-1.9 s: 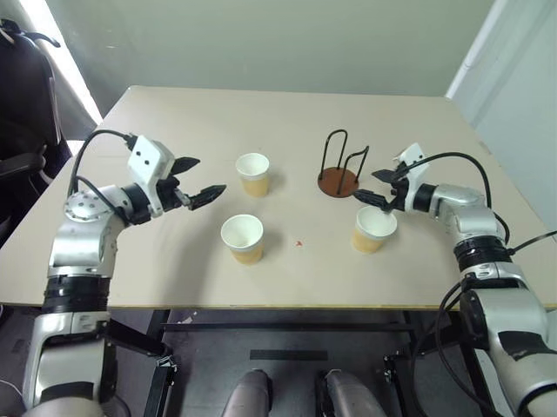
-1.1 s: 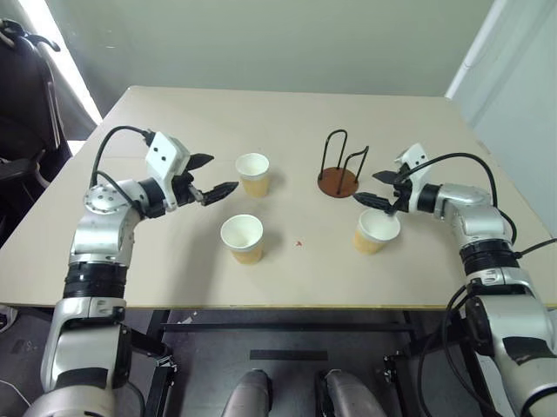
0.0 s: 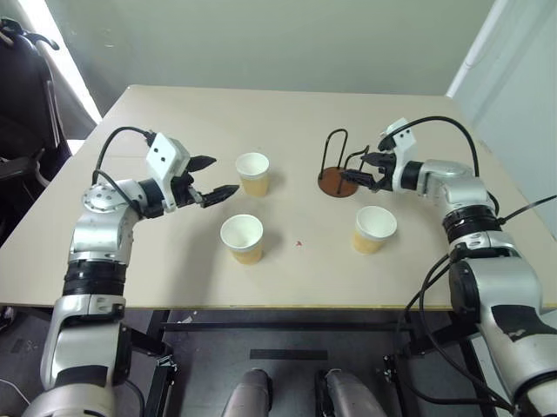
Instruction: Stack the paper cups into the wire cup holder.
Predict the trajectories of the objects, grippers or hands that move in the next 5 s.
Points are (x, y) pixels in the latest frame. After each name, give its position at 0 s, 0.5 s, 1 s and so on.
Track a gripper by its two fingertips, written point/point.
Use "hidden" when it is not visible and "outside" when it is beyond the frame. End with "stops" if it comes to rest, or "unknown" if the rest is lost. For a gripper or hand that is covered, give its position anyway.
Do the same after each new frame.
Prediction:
wire cup holder with wooden base: (341, 167) (341, 167) (341, 167) (338, 170) (330, 172) (326, 191) (320, 200) (317, 218) (317, 226) (319, 232) (319, 232)
left gripper: (217, 160)/(240, 186) (213, 153)/(235, 180) (211, 150)/(233, 178) (209, 152)/(232, 180) (210, 155)/(232, 183) (214, 156)/(233, 185) (224, 159)/(234, 192) (233, 161)/(240, 198) (245, 177)/(248, 215) (248, 181)/(250, 219) (249, 180)/(252, 218)
right gripper: (359, 157)/(339, 174) (349, 163)/(329, 181) (343, 167)/(323, 184) (339, 172)/(331, 179) (331, 176)/(326, 181) (329, 196)/(324, 201) (324, 205)/(320, 210) (323, 224)/(319, 230) (323, 232)/(320, 238) (326, 236)/(322, 246) (327, 229)/(323, 253)

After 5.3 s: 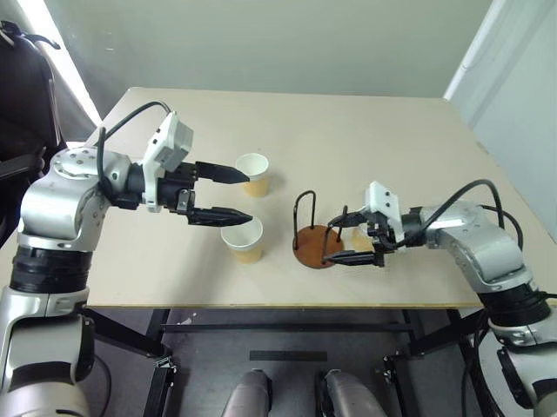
tan and white paper cup: (373, 229) (373, 229) (373, 229) (372, 228) (376, 202) (374, 167) (351, 174) (339, 187) (328, 206) (320, 227) (321, 227)
left gripper: (250, 180)/(253, 218) (251, 181)/(253, 219) (252, 183)/(253, 222) (251, 186)/(250, 227) (249, 191)/(246, 233) (249, 190)/(247, 231) (251, 188)/(248, 228) (251, 188)/(248, 228) (250, 188)/(248, 228) (243, 166)/(246, 208) (235, 134)/(243, 176)
right gripper: (327, 225)/(323, 258) (339, 219)/(337, 254) (352, 214)/(351, 250) (363, 223)/(363, 248) (375, 208)/(366, 218) (378, 172)/(365, 186) (354, 181)/(344, 195) (342, 195)/(335, 208) (325, 194)/(326, 219) (315, 163)/(318, 203) (327, 133)/(321, 171)

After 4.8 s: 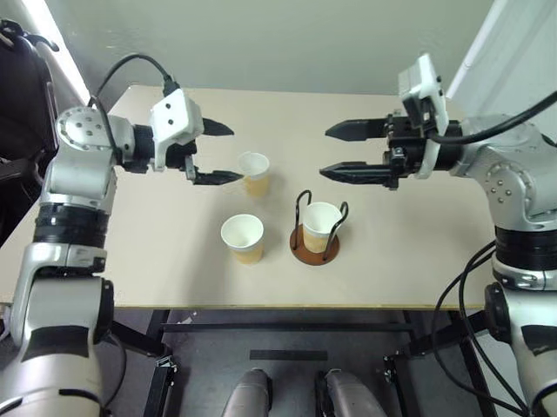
tan and white paper cup: (252, 175) (252, 175) (253, 175) (255, 175) (256, 175) (256, 175) (256, 175) (252, 172) (256, 160) (270, 140) (291, 128)
left gripper: (234, 134)/(244, 176) (237, 134)/(242, 176) (240, 138)/(243, 179) (242, 144)/(246, 185) (245, 151)/(249, 192) (245, 156)/(246, 193) (252, 162)/(252, 195) (250, 179)/(250, 185) (257, 170)/(258, 176) (269, 149)/(273, 157) (285, 134)/(292, 145)
right gripper: (325, 133)/(319, 171) (330, 134)/(324, 171) (334, 136)/(328, 173) (336, 138)/(330, 176) (337, 136)/(331, 175) (335, 141)/(329, 181) (332, 145)/(327, 185) (330, 146)/(325, 188) (349, 159)/(344, 199) (356, 174)/(353, 212) (356, 182)/(353, 219)

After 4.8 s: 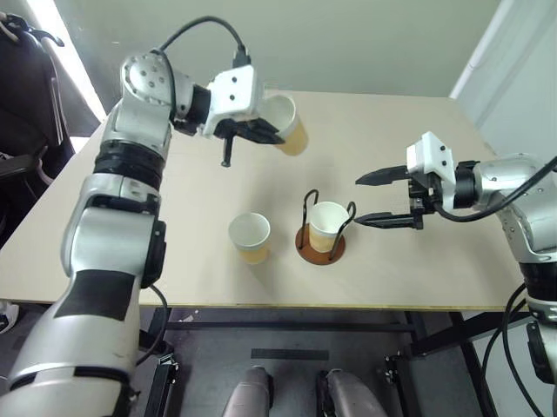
tan and white paper cup: (284, 124) (301, 135) (314, 156) (317, 175) (318, 182) (325, 193) (324, 198) (326, 212) (327, 217) stops
left gripper: (280, 132)/(285, 142) (293, 136)/(301, 150) (304, 154)/(312, 169) (308, 173)/(315, 188) (309, 181)/(315, 195) (319, 192)/(323, 205) (319, 198)/(322, 210) (331, 191)/(323, 220) (318, 163)/(305, 203) (288, 160)/(271, 203) (269, 185)/(246, 225)
right gripper: (355, 182)/(353, 220) (356, 181)/(353, 218) (356, 183)/(353, 219) (369, 182)/(367, 218) (393, 175)/(391, 211) (399, 175)/(398, 215) (399, 179)/(397, 218) stops

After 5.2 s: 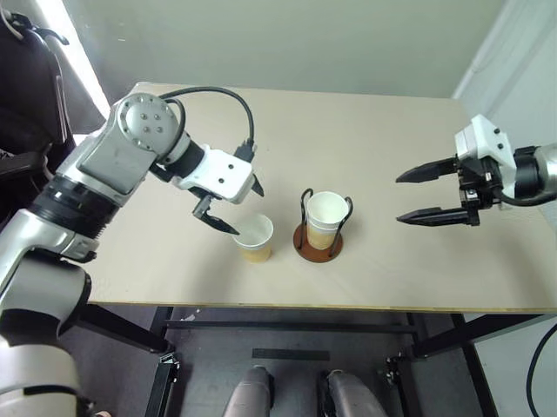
tan and white paper cup: (252, 238) (252, 238) (252, 238) (252, 238) (262, 207) (272, 175) (289, 158) (311, 155) (324, 169) (325, 185) (327, 191)
left gripper: (264, 196)/(240, 234) (263, 216)/(235, 252) (262, 223)/(233, 258) (261, 235)/(235, 268) (265, 206)/(253, 233) (269, 177)/(271, 198) (282, 159)/(292, 178) (302, 156)/(313, 176) (314, 168)/(324, 189) (314, 184)/(323, 204) (320, 192)/(326, 211)
right gripper: (395, 181)/(396, 219) (396, 181)/(397, 219) (396, 181)/(397, 219) (393, 182)/(393, 221) (391, 186)/(392, 223) (389, 190)/(390, 226) (384, 193)/(385, 229) stops

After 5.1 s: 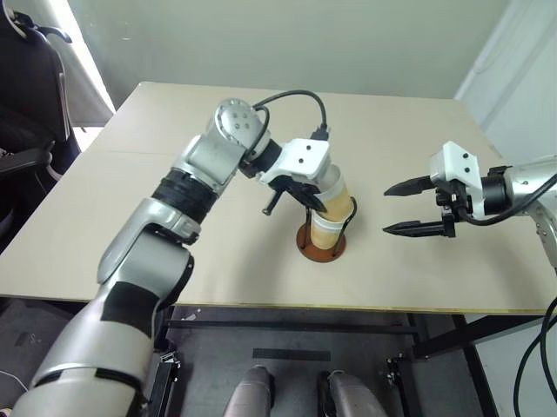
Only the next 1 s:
tan and white paper cup: (327, 192) (334, 211) (334, 211)
left gripper: (321, 193)/(327, 212) (342, 180)/(323, 218) (326, 136)/(331, 175)
right gripper: (383, 194)/(382, 229) (384, 193)/(383, 228) (387, 174)/(379, 205)

